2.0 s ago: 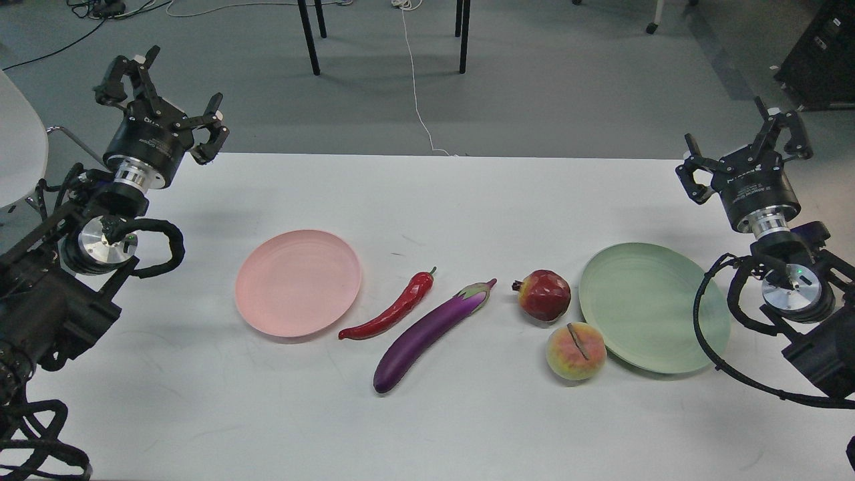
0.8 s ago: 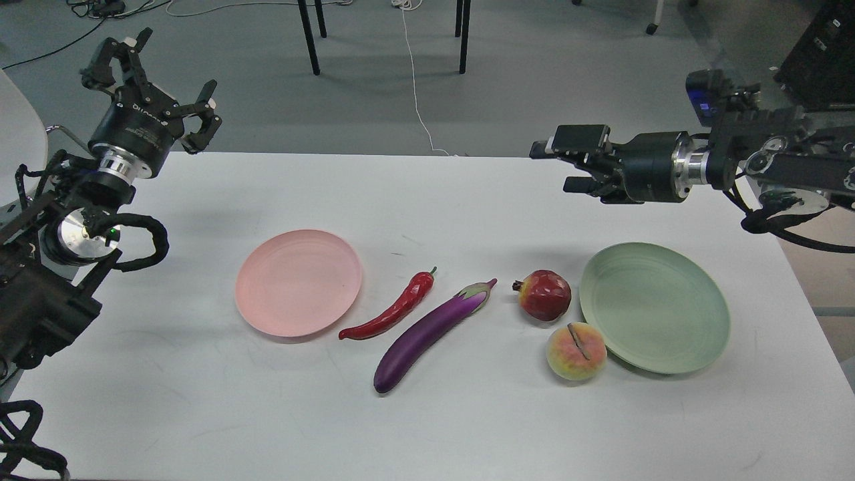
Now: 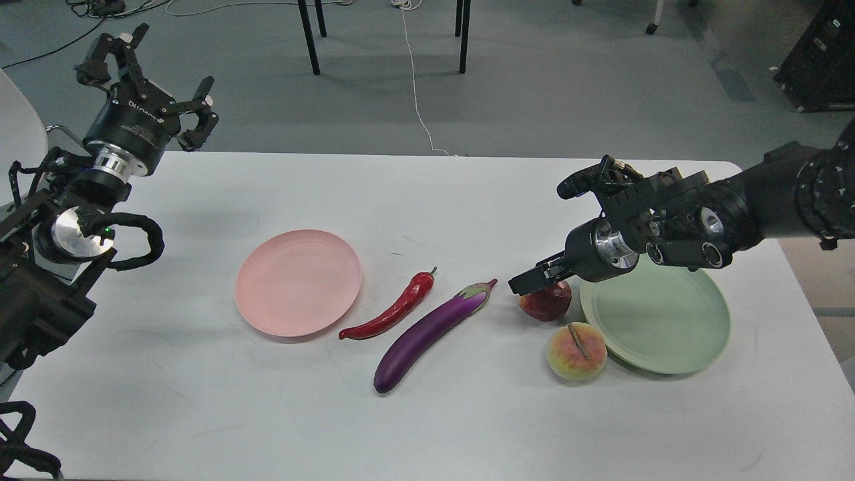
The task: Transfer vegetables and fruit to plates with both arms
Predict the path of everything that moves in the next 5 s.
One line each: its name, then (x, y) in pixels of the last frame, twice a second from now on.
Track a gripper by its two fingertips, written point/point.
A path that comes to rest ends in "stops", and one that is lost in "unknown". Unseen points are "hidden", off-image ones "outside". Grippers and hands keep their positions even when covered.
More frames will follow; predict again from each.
red pomegranate: (544, 295) (538, 298) (581, 245) (675, 287) (678, 295) (695, 302) (704, 308) stops
robot's right gripper: (514, 285)/(555, 267) (517, 304)/(548, 287) (560, 248)/(591, 236) (652, 287)/(690, 277) (633, 266)/(677, 256) (564, 278)/(604, 268) (533, 336)/(570, 311) (553, 356)/(588, 325) (551, 353)/(585, 321) (546, 359)/(579, 326) (544, 360)/(565, 337)

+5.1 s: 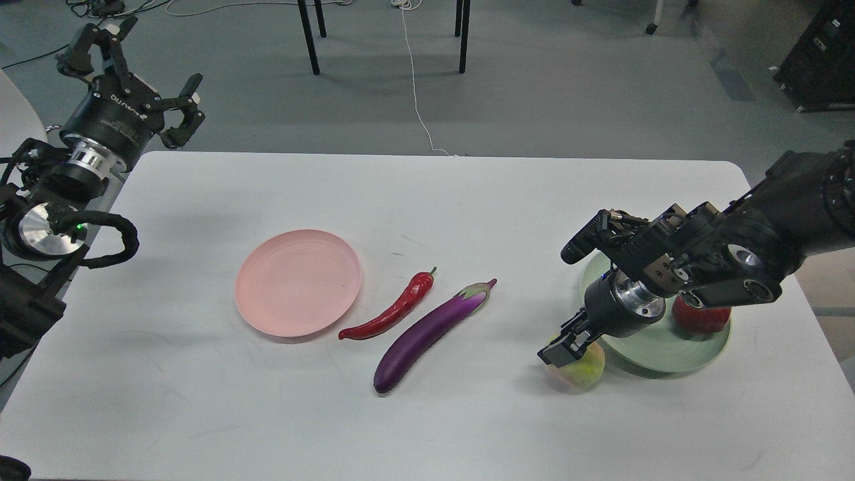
red pomegranate: (701, 309) (704, 309) (709, 310) (704, 309) (684, 303) (687, 305) stops
yellow-pink peach: (576, 361) (592, 330) (646, 322) (628, 325) stops
purple eggplant: (430, 333) (430, 333) (430, 333) (430, 333) (430, 333) (430, 333) (430, 333) (430, 333) (423, 330) (335, 269) (293, 279)
robot's left gripper: (135, 21)/(198, 73) (134, 21)/(196, 73) (140, 18)/(203, 71) (147, 12)/(209, 66) (283, 45)/(293, 102) (423, 269)/(387, 244) (436, 348)/(412, 310) (435, 349)/(417, 324) (426, 342)/(421, 335) (320, 278)/(314, 272) (302, 293)/(272, 267)
robot's right gripper: (544, 358)/(564, 336) (545, 296)/(568, 276) (600, 303)/(628, 285) (587, 230)/(628, 215) (627, 130)/(657, 153) (737, 35)/(702, 94) (815, 97)/(751, 143) (818, 110)/(754, 155) stops

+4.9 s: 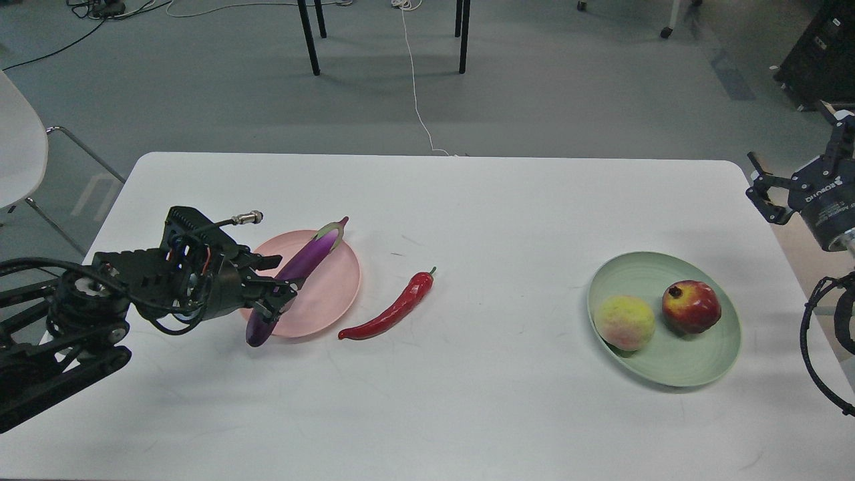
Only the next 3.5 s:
red chili pepper: (393, 309) (393, 309) (393, 309) (392, 292) (379, 273) (321, 288) stops
robot's left gripper: (301, 292)/(272, 267) (380, 286)/(352, 256) (422, 319)/(400, 293) (403, 322)/(396, 313) (377, 283)/(372, 277) (326, 299)/(297, 273) (342, 177)/(306, 191) (251, 27)/(294, 86)
robot's right gripper: (818, 105)/(755, 151) (817, 106)/(753, 152) (819, 109)/(756, 155) (818, 109)/(755, 154) (820, 109)/(756, 155) (819, 106)/(755, 152) (836, 81)/(766, 128) (845, 19)/(763, 65)

